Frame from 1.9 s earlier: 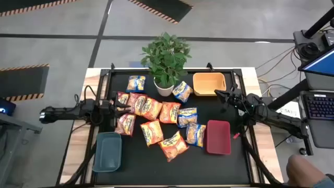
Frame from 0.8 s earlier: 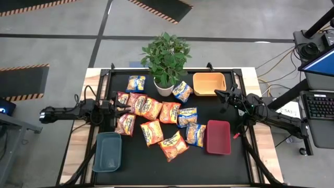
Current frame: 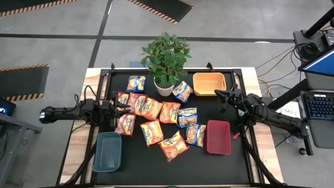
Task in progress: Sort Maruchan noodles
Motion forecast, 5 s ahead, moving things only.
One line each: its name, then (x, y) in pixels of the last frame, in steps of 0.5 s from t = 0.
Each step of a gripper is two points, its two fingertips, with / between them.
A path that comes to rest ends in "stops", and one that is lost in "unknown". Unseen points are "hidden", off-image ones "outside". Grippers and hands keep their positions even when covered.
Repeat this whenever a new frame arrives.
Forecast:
left gripper: (131, 106)/(131, 111) (131, 106)/(131, 111) (131, 106)/(131, 111) (130, 106)/(130, 110) (130, 105)/(130, 110) (126, 103)/(126, 108) (119, 99)/(118, 104) (119, 98)/(119, 102) (128, 99)/(127, 103) (144, 103)/(144, 108) (149, 104)/(149, 108)
right gripper: (214, 92)/(216, 90) (214, 92)/(216, 90) (214, 92)/(216, 90) (214, 93)/(215, 91) (213, 95)/(214, 93) (214, 96)/(215, 94) (215, 98)/(216, 96) (209, 97)/(209, 95) (199, 97)/(199, 94) (199, 104)/(199, 99) (197, 106)/(197, 100)

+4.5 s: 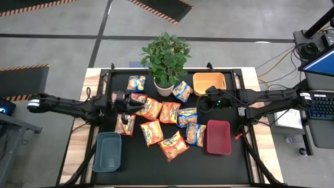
left gripper: (144, 103)/(144, 108) (149, 104)/(149, 108) (154, 105)/(154, 109) (158, 106)/(158, 110) (161, 109)/(161, 112) (166, 112)/(166, 116) (174, 117)/(174, 120) (179, 119)/(178, 123) stops
right gripper: (199, 104)/(199, 99) (197, 106)/(197, 100) (195, 108)/(194, 101) (193, 109)/(192, 101) (192, 110)/(191, 102) (191, 111)/(191, 102) (192, 114)/(191, 103) (192, 117)/(191, 105) (192, 118)/(191, 106) (190, 119)/(189, 109) (186, 117)/(186, 114)

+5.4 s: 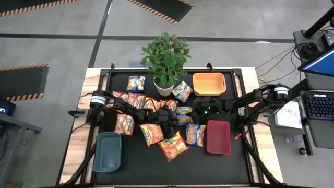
blue noodle packet: (184, 116) (185, 113) (189, 111) (206, 124) (219, 138) (219, 141) stops
left gripper: (178, 119)/(177, 123) (176, 116)/(176, 121) (174, 115)/(173, 120) (174, 115)/(173, 120) (173, 115)/(173, 120) (173, 116)/(173, 121) (173, 118)/(172, 123) (173, 118)/(172, 123) (164, 121)/(162, 127) (170, 117)/(166, 125) (170, 113)/(166, 124)
right gripper: (186, 116)/(186, 114) (186, 112)/(186, 110) (191, 109)/(191, 107) (209, 120)/(206, 117) (223, 130)/(217, 124) (217, 130)/(212, 122) (204, 127)/(202, 121) (208, 122)/(207, 118) (213, 116)/(213, 113) stops

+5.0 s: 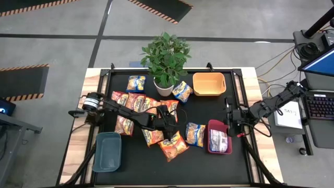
orange noodle packet: (169, 111) (168, 109) (168, 108) (169, 109) (171, 111) (172, 113) (172, 113) (172, 113) (172, 112) (164, 120) (152, 132)
left gripper: (170, 113)/(166, 124) (168, 113)/(165, 121) (167, 113)/(165, 120) (168, 114)/(165, 120) (168, 114)/(166, 120) (169, 114)/(166, 121) (168, 114)/(166, 120) (168, 113)/(166, 119) (168, 114)/(166, 118) (161, 120)/(160, 124) (150, 131)/(148, 134)

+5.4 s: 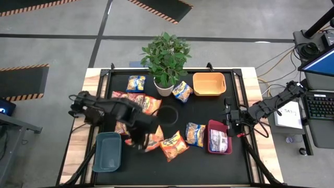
orange noodle packet: (142, 142) (124, 143) (106, 144) (103, 145) (104, 146) (109, 151) stops
left gripper: (142, 140)/(139, 143) (126, 142)/(122, 144) (110, 144)/(106, 144) (107, 144)/(103, 145) (108, 145)/(104, 145) (120, 143)/(110, 145) (141, 134)/(135, 144) (148, 126)/(144, 135) (149, 115)/(146, 124) (149, 107)/(148, 115) (153, 103)/(152, 111)
right gripper: (214, 116)/(214, 114) (214, 116)/(214, 114) (214, 116)/(214, 114) (214, 116)/(214, 114) (214, 116)/(214, 114) (214, 116)/(214, 114) (214, 116)/(214, 114) (214, 117)/(214, 114) (214, 120)/(214, 117) (214, 126)/(213, 121) (215, 125)/(213, 121)

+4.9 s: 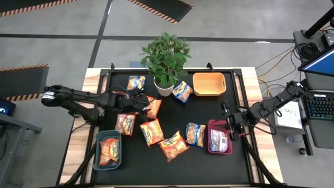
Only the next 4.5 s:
orange noodle packet: (150, 107) (150, 107) (150, 107) (151, 107) (151, 108) (152, 109) (161, 116) (173, 125) stops
orange noodle packet: (152, 133) (152, 133) (152, 133) (152, 133) (152, 133) (153, 133) (151, 135) (149, 139) stops
left gripper: (152, 102)/(151, 110) (155, 105)/(153, 115) (154, 106)/(151, 118) (153, 107)/(149, 120) (151, 109)/(147, 122) (149, 110)/(145, 124) (156, 114)/(150, 128) (167, 119)/(159, 132) (170, 121)/(163, 130) (170, 121)/(166, 127)
right gripper: (214, 126)/(213, 122) (217, 122)/(216, 117) (218, 116)/(218, 112) stops

